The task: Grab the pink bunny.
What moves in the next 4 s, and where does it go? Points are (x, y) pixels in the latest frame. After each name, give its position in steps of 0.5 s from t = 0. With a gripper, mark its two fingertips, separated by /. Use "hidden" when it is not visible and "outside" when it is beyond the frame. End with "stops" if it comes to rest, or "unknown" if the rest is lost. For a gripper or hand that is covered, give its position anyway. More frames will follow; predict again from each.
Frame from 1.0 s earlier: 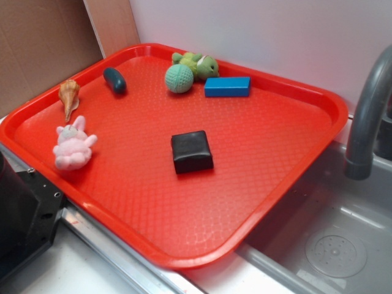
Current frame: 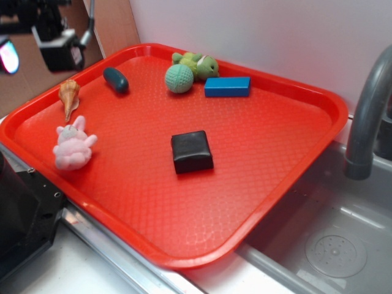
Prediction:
pink plush bunny: (73, 146) (73, 146) (73, 146) (71, 148) (69, 149) (66, 115) (62, 58) (72, 25) (80, 23)
robot's right gripper: (13, 71)/(65, 68) (13, 85)/(67, 79) (20, 98)/(71, 94) (40, 126)/(83, 126) (66, 147)/(105, 151) (70, 146)/(101, 150) (70, 60)/(105, 63) (78, 31)/(111, 37) (98, 26)/(124, 35)

